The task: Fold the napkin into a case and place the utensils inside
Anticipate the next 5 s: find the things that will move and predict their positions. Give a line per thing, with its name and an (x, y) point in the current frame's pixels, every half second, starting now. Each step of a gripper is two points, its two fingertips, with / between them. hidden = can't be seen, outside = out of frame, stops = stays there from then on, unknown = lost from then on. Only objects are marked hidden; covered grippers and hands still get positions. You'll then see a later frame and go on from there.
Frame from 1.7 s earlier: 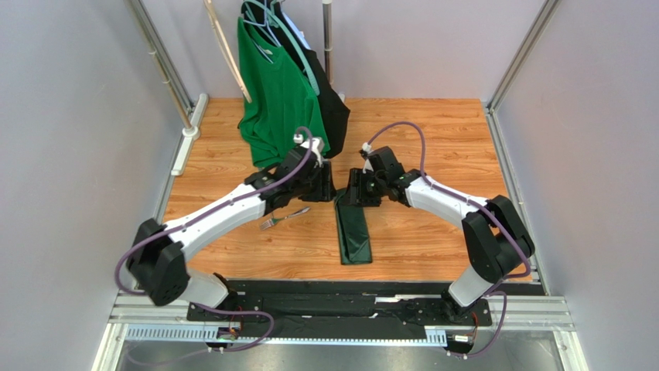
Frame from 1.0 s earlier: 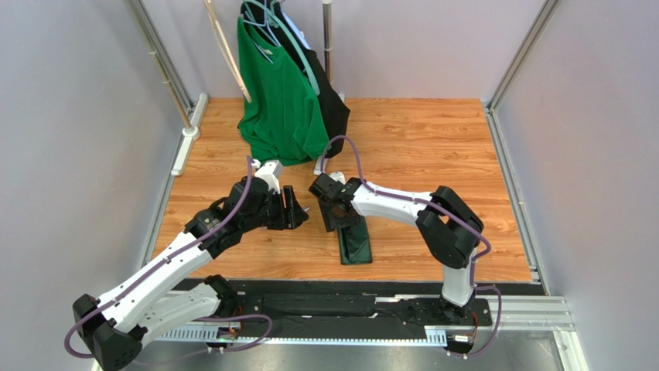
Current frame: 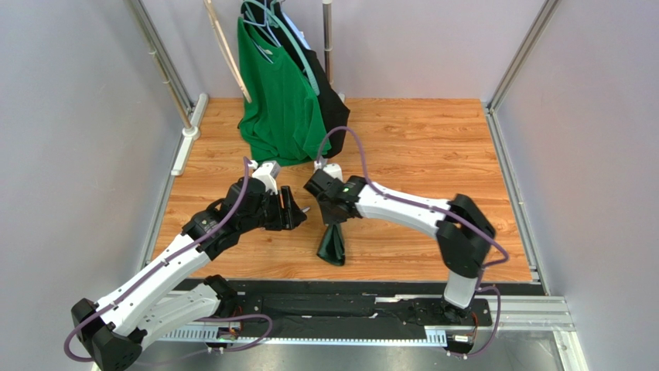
dark green napkin: (333, 231) (338, 228) (343, 224) (355, 225) (364, 226) (374, 238) stops
robot's left gripper: (292, 216)/(305, 216) (290, 217)/(304, 217) (300, 219)/(314, 219) (317, 218)/(328, 218) (324, 213)/(337, 212) (315, 219)/(328, 218) (310, 219)/(323, 216) (347, 213)/(354, 212) (347, 224)/(352, 224) (354, 235)/(360, 233) (345, 203)/(349, 203)
robot's right gripper: (333, 220)/(333, 220) (325, 224)/(325, 224) (346, 221)/(346, 221) (356, 218)/(356, 219) (355, 207)/(355, 207) (372, 233)/(373, 233) (351, 233)/(365, 232) (379, 238)/(383, 238) (381, 242)/(386, 243) (372, 242)/(384, 242) (359, 222)/(368, 221)

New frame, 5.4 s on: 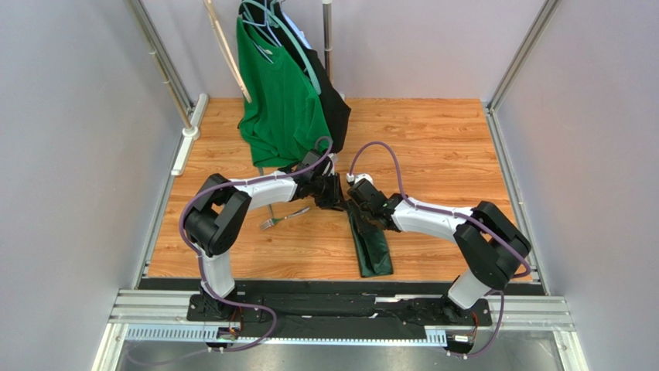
dark green napkin: (370, 237) (367, 236) (367, 237) (364, 237) (361, 235) (359, 234) (359, 234) (359, 234) (358, 233) stops
robot's left gripper: (344, 209)/(347, 209) (342, 216)/(347, 215) (348, 219)/(349, 219) (350, 220)/(350, 220) (335, 226)/(344, 224) (342, 242)/(354, 240) (345, 243)/(349, 242) (348, 242)/(348, 242) (346, 241)/(346, 241) (343, 214)/(343, 214) (350, 213)/(350, 213)
robot's right gripper: (359, 226)/(364, 225) (360, 222)/(360, 222) (357, 224)/(357, 224) (351, 222)/(351, 222) (348, 220)/(348, 220) (345, 221)/(348, 221) (344, 222)/(351, 223) (355, 216)/(360, 216) (361, 240)/(361, 240) (358, 237)/(358, 237) (360, 234)/(360, 234)

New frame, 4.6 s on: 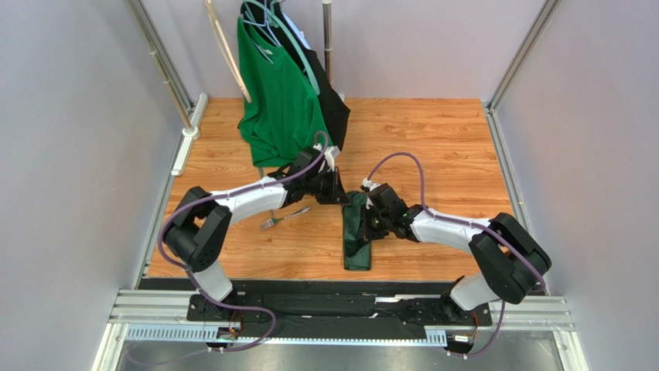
dark green napkin: (356, 231) (359, 228) (360, 228) (360, 228) (358, 228) (355, 228) (352, 231) (352, 233) (350, 231) (344, 232) (329, 235)
robot's left gripper: (350, 203)/(350, 203) (351, 212)/(351, 212) (351, 210)/(351, 210) (351, 210)/(351, 210) (352, 210)/(352, 210) (344, 209)/(349, 208) (317, 190)/(332, 185) (324, 229)/(340, 219) (337, 227)/(353, 219) (338, 222)/(338, 222) (315, 214)/(315, 214)
robot's right gripper: (358, 237)/(358, 237) (361, 233)/(361, 233) (349, 228)/(361, 225) (345, 246)/(361, 239) (344, 245)/(353, 240) (349, 242)/(349, 242) (350, 242)/(350, 242) (347, 243)/(347, 243) (345, 239)/(345, 239) (343, 241)/(343, 241) (316, 241)/(316, 241)

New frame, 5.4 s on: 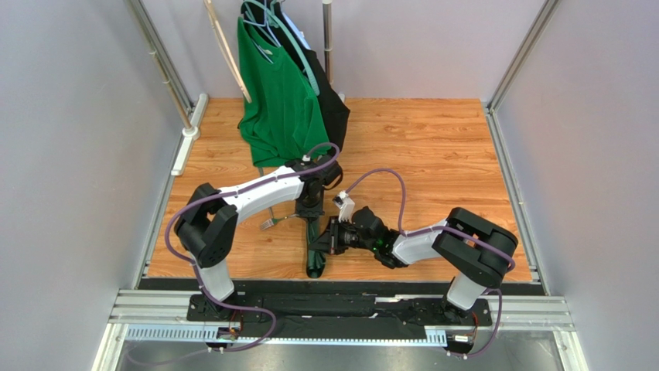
dark green napkin: (315, 239) (324, 233) (333, 221) (338, 223) (338, 223) (338, 223) (339, 223) (343, 225) (346, 226) stops
robot's left gripper: (309, 219)/(309, 219) (322, 214)/(322, 214) (341, 205)/(342, 206) (349, 217)/(368, 224) (334, 207)/(343, 209) (318, 210)/(318, 210) (317, 222)/(317, 222) (324, 233)/(324, 233) (331, 233)/(331, 233) (342, 230)/(342, 230) (352, 254)/(352, 254)
robot's right gripper: (309, 247)/(309, 247) (329, 256)/(332, 256) (356, 254)/(366, 254) (389, 252)/(400, 255) (385, 243)/(399, 245) (335, 193)/(338, 193) (339, 196)/(339, 196) (348, 194)/(349, 194) (361, 197)/(361, 198) (363, 197)/(364, 197) (356, 193)/(357, 193)

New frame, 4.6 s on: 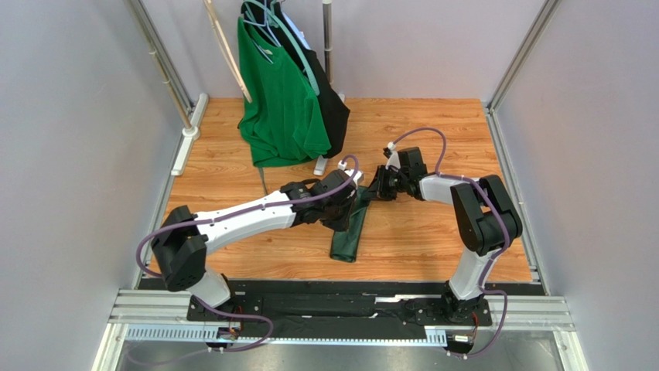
silver fork: hidden hidden hidden hidden hidden (285, 217) (285, 217) (285, 217) (283, 218) (285, 220) (311, 228)
robot's left gripper: (348, 227)/(348, 227) (354, 257)/(354, 257) (355, 252)/(355, 252) (360, 263)/(360, 263) (352, 258)/(353, 258) (312, 210)/(320, 210) (235, 203)/(247, 198) (206, 209)/(222, 203) (215, 216)/(230, 211) (214, 220)/(230, 216) (265, 224)/(282, 229)
robot's right gripper: (362, 197)/(363, 197) (357, 195)/(358, 196) (357, 194)/(358, 195) (361, 197)/(362, 198) (368, 195)/(369, 196) (371, 194)/(376, 196) (303, 192)/(315, 183) (276, 218)/(284, 205) (279, 227)/(282, 214) (277, 223)/(277, 223) (311, 209)/(311, 209)

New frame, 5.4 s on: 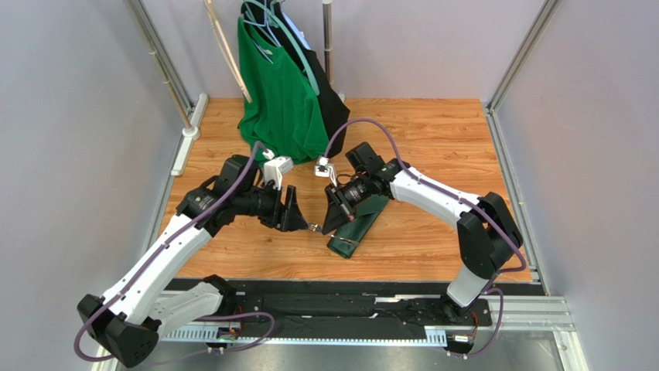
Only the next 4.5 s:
silver fork: (334, 235) (334, 233) (330, 219) (326, 201) (328, 203) (331, 204) (335, 212) (344, 231) (350, 232) (352, 235)
robot's left gripper: (294, 220)/(307, 226) (311, 227)/(311, 227) (304, 226)/(304, 226) (305, 215)/(305, 215) (302, 221)/(308, 216) (319, 232)/(323, 230) (328, 242)/(328, 242) (333, 255)/(333, 255) (337, 257)/(337, 257) (340, 254)/(340, 254)
robot's right gripper: (323, 232)/(323, 232) (323, 232)/(323, 232) (354, 205)/(370, 209) (322, 204)/(335, 209) (314, 194)/(314, 194) (321, 202)/(321, 202) (336, 203)/(345, 206) (374, 214)/(390, 217) (379, 214)/(394, 218) (380, 192)/(381, 192)

